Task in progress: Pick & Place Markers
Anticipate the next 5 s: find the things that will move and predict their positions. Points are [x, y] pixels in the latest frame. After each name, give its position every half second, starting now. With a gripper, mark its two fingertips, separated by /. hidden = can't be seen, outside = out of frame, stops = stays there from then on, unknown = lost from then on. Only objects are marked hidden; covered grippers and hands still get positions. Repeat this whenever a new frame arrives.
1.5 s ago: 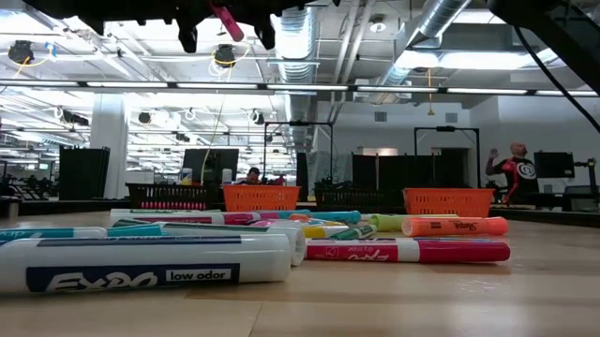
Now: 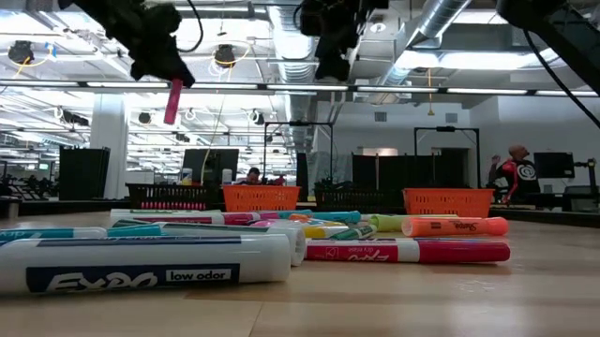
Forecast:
pink highlighter: [174, 97] [176, 119] [178, 141] [174, 159] [171, 169] [175, 177] [177, 183] [175, 192] [171, 203] stops
robot's left gripper: [192, 86]/[193, 84] [189, 129]/[191, 128] [198, 139]/[199, 138] [196, 162]/[197, 162] [189, 167]/[189, 167] [189, 183]/[189, 184] [192, 187]/[192, 187] [192, 186]/[193, 187] [199, 128]/[202, 128] [191, 23]/[192, 12] [202, 26]/[202, 14]
robot's right gripper: [319, 55]/[318, 74] [338, 25]/[336, 40] [348, 50]/[345, 64] [355, 50]/[353, 61] [365, 49]/[363, 61] [366, 43]/[362, 56] [365, 44]/[362, 57] [365, 44]/[362, 57] [362, 36]/[359, 49] outside/[338, 1] [336, 6]/[335, 17]

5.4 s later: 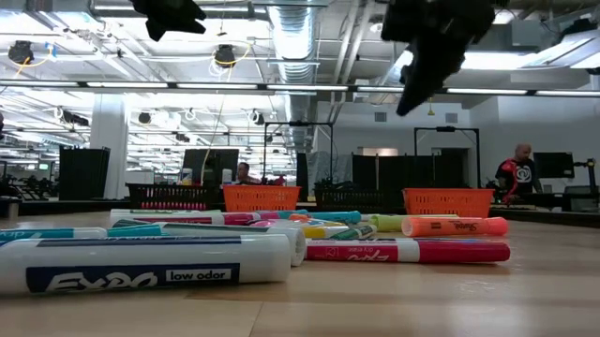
yellow highlighter: [413, 223] [413, 223] [413, 223] [413, 223] [416, 223] [416, 216] [414, 206] [412, 195] [358, 71] [309, 10] [285, 13]
robot's left gripper: [205, 31]/[205, 19] [207, 34]/[207, 22] [207, 34]/[207, 22] [207, 34]/[207, 22] [208, 37]/[208, 25] [209, 38]/[209, 27] [209, 38]/[209, 27] [209, 38]/[209, 26] [214, 26]/[212, 13] outside [268, 0]/outside
robot's right gripper: [401, 113]/[397, 119] [433, 182]/[426, 185] [439, 200]/[429, 201] [430, 209]/[419, 209] [433, 236]/[421, 235] [428, 236]/[418, 235] [422, 235]/[420, 234] [415, 200]/[414, 200] [343, 44]/[344, 49] [301, 13]/[302, 18] [273, 12]/[274, 16]

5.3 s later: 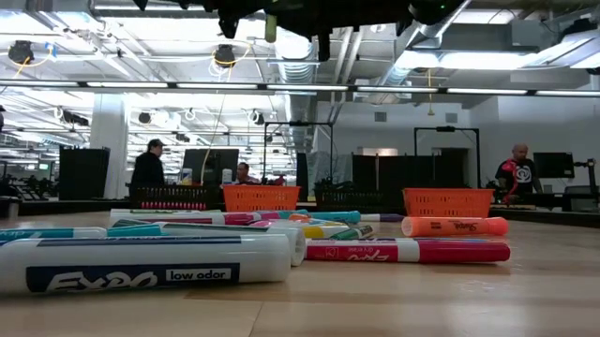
yellow highlighter: [271, 15] [270, 14] [269, 13] [269, 15] [268, 18] [267, 21] [243, 42] [205, 85] [192, 123] [178, 161] [177, 177]
robot's left gripper: [271, 2]/outside [267, 11]/outside [268, 17]/[267, 2] [273, 5]/outside [282, 11]/outside [282, 6]/outside [256, 46]/[256, 42] [203, 102]/[205, 100] [192, 158]/[193, 157] [183, 173]/[184, 173] [183, 190]/[183, 191]
robot's right gripper: [264, 10]/[266, 14] [265, 15]/[267, 19] [263, 7]/[265, 11] [262, 10]/[263, 14] [262, 14]/[264, 19] [262, 14]/[265, 23] [283, 36]/[291, 62] [306, 46]/[311, 69] [305, 42]/[310, 66] [301, 36]/[307, 61] [301, 36]/[307, 61]

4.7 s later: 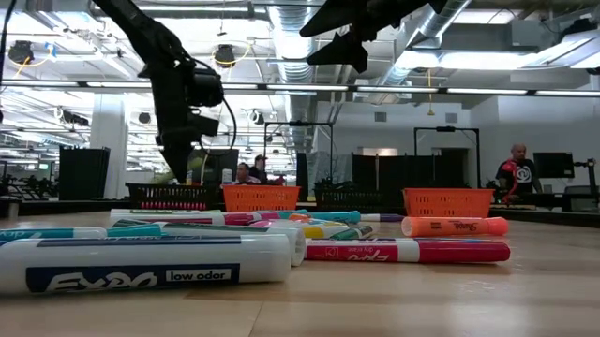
yellow highlighter: [176, 171] [177, 181] [177, 182] [173, 198] stops
robot's left gripper: [183, 183]/[183, 183] [183, 191]/[183, 192] [183, 191]/[184, 192] [183, 188]/[185, 190] [203, 72]/[206, 66] [188, 19]/[189, 9] [199, 34]/[200, 24] [205, 46]/[206, 37] stops
robot's right gripper: [301, 36]/[307, 62] [301, 36]/[307, 61] [301, 36]/[307, 61] [301, 36]/[307, 61] [303, 39]/[309, 64] [303, 36]/[308, 62] [351, 90]/[346, 99] [449, 109]/[429, 123] [458, 137]/[465, 152] [423, 119]/[477, 136] [401, 155]/[457, 169]

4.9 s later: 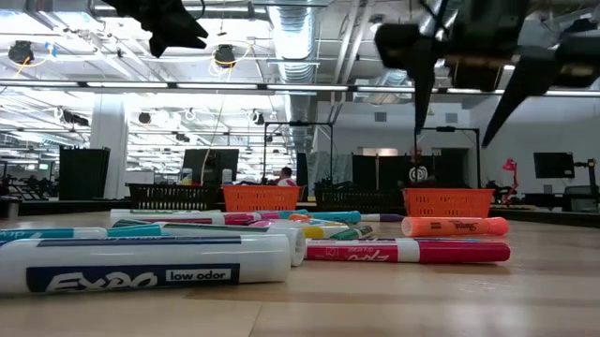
orange highlighter: [455, 227] [455, 227] [455, 227] [455, 227] [452, 227] [459, 227] [452, 209] [383, 113] [323, 41] [294, 16] [287, 4]
robot's left gripper: [206, 46]/[207, 37] [206, 45]/[207, 36] [206, 45]/[207, 36] [206, 45]/[207, 36] [206, 45]/[207, 36] [206, 45]/[207, 36] [207, 45]/[207, 36] [208, 42]/[209, 32] outside outside outside
robot's right gripper: [415, 141]/[475, 154] [415, 176]/[475, 186] [428, 191]/[484, 195] [438, 211]/[498, 212] [432, 252]/[488, 254] [457, 244]/[471, 245] [449, 223]/[458, 223] [371, 110]/[377, 114] [311, 41]/[315, 45] outside/[285, 1] outside

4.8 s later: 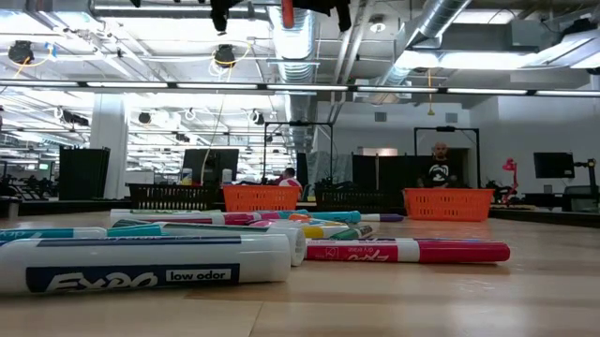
orange highlighter: [287, 5] [287, 4] [287, 4] [282, 3] [277, 3] [249, 42] [221, 81] [195, 122] [176, 170] [175, 189] [175, 197]
robot's left gripper: outside outside outside outside outside outside [252, 42]/[253, 39] [206, 123]/[208, 123] [189, 175]/[190, 175] [189, 193]/[189, 194] [188, 199]/[189, 200]
robot's right gripper: outside outside outside outside outside outside [287, 32]/[296, 49] [295, 47]/[304, 63] stops

